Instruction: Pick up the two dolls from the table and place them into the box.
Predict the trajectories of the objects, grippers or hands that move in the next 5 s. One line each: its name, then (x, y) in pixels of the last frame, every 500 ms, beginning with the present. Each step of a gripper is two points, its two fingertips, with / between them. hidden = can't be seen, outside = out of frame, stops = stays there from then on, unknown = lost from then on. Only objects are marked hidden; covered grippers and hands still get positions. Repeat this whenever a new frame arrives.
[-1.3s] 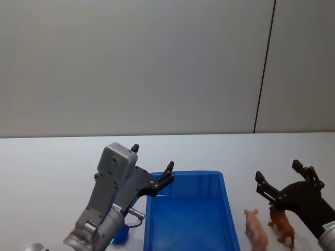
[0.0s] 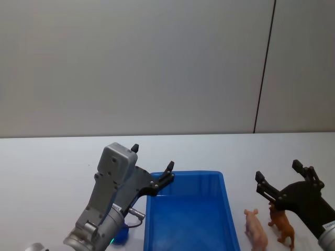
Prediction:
brown toy lion: (281, 222) (281, 222) (281, 222) (281, 222) (281, 222) (282, 220) (277, 207) (261, 185) (228, 178) (171, 220) (172, 220)
robot's right gripper: (258, 175)/(293, 163) (268, 183)/(302, 173) (274, 207)/(307, 197) (276, 227)/(309, 218) (277, 235)/(307, 226) (277, 230)/(291, 225) (272, 216)/(281, 213) (257, 193)/(266, 189) (223, 189)/(231, 184) (203, 195)/(223, 183) (214, 189)/(242, 174)

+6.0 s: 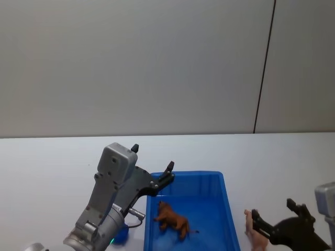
pink toy pig: (256, 231) (256, 231) (256, 231) (255, 224) (254, 214) (240, 203) (218, 191) (205, 219) (202, 240) stops
robot's right gripper: (253, 213)/(286, 202) (251, 232)/(283, 220) (246, 238)/(275, 227) (250, 231)/(265, 226) (250, 220)/(261, 216) (239, 199)/(250, 194) (212, 188)/(222, 183) (195, 190)/(214, 182) (203, 185)/(233, 174) (228, 181)/(261, 171) (239, 179)/(273, 170)

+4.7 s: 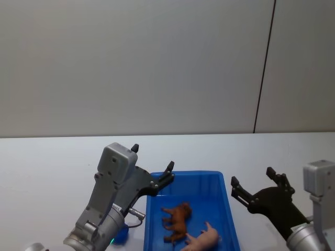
round blue toy: (118, 231) (118, 231) (118, 231) (118, 231) (118, 231) (117, 229) (117, 223) (126, 201) (147, 194) (177, 237) (167, 250)
robot's left gripper: (136, 147)/(169, 164) (127, 151)/(161, 167) (105, 173)/(138, 185) (97, 195)/(128, 206) (99, 206)/(127, 217) (107, 215)/(122, 221) (113, 212)/(120, 216) (120, 189)/(126, 192) (146, 171)/(151, 175) (171, 161)/(189, 175) (177, 157)/(204, 178)
robot's right gripper: (234, 180)/(268, 170) (241, 179)/(275, 170) (243, 179)/(277, 170) stops

